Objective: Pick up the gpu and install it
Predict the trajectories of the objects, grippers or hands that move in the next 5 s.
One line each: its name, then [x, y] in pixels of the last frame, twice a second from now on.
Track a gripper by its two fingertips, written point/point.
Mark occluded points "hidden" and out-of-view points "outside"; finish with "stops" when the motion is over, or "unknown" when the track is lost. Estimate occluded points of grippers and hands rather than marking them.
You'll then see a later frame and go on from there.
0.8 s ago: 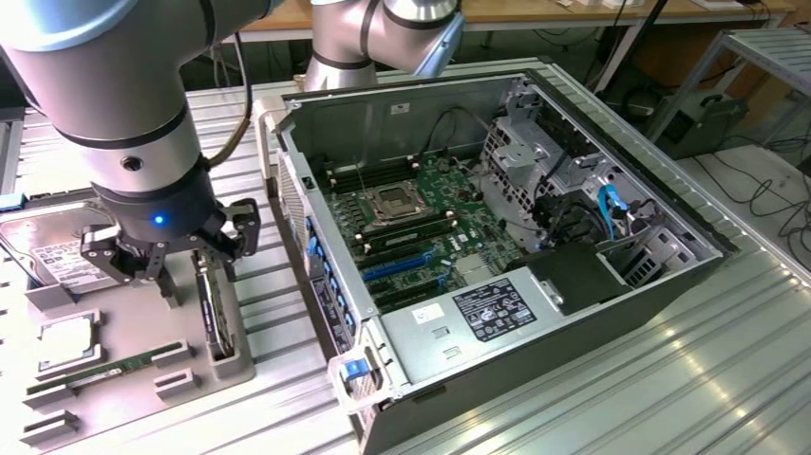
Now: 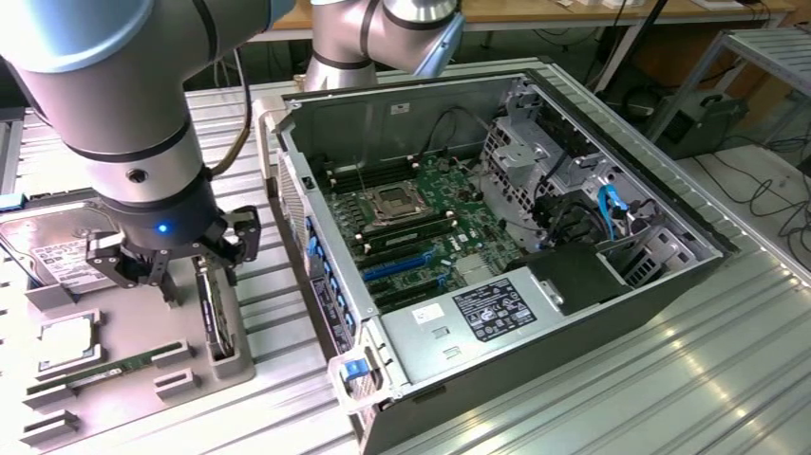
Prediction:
gripper: [231, 280]/[174, 293] [232, 284]/[176, 298] [233, 290]/[179, 304] [234, 294]/[180, 308] [229, 299]/[189, 310] [229, 300]/[190, 311] [223, 304]/[198, 310] [223, 304]/[199, 311] stops

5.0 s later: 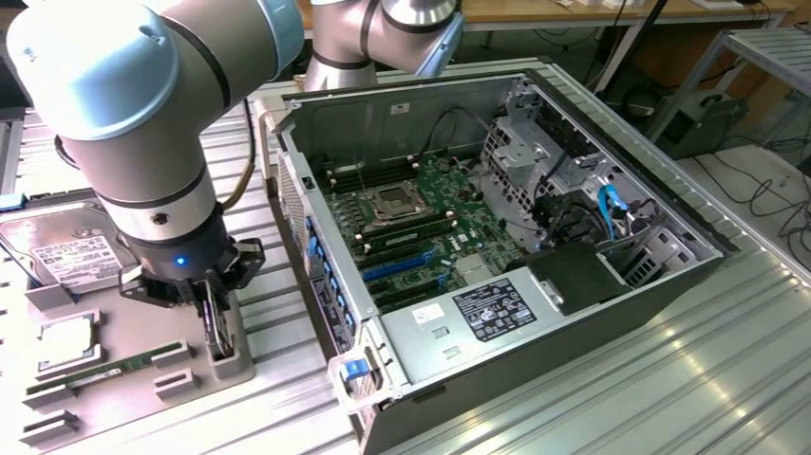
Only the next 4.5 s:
graphics card: [213, 311] [213, 311] [213, 311] [213, 311] [212, 309] [211, 306] [207, 303] [205, 299] [203, 295] [201, 290]
gripper: [222, 306]/[205, 311] [222, 306]/[206, 311] [222, 306]/[206, 311] [222, 306]/[206, 311] [222, 304]/[205, 308] [220, 301]/[203, 306] [219, 296]/[201, 301] [217, 291]/[199, 295] [216, 286]/[198, 290] [214, 281]/[196, 286]

